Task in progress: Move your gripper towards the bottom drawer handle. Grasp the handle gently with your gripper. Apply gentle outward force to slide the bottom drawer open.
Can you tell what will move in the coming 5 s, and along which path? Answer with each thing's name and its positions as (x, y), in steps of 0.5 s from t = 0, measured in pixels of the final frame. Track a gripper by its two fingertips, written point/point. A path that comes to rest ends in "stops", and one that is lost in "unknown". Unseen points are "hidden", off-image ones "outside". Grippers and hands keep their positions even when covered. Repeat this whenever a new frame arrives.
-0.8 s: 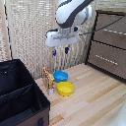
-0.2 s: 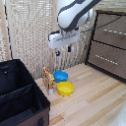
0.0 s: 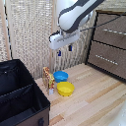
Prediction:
gripper: (69, 50)/(60, 54) (72, 49)/(64, 55) (75, 49)/(68, 57) (78, 48)/(73, 57) (81, 51)/(76, 61) (85, 57)/(80, 67) (94, 57)/(89, 66) (101, 58)/(96, 67) (103, 58)/(99, 67) (106, 58)/(102, 67) (111, 58)/(107, 67)

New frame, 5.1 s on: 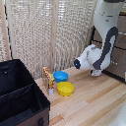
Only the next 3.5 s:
brown fabric drawer with rope handle: (109, 60) (109, 60) (109, 60) (107, 61) (106, 62) (104, 64) (103, 64) (103, 64)
gripper: (111, 57)/(108, 66) (110, 57)/(107, 65) (110, 59)/(109, 61) (107, 61)/(106, 62) (104, 62)/(104, 64) (101, 64)/(101, 66) (100, 65)/(99, 67) (99, 65)/(98, 67)

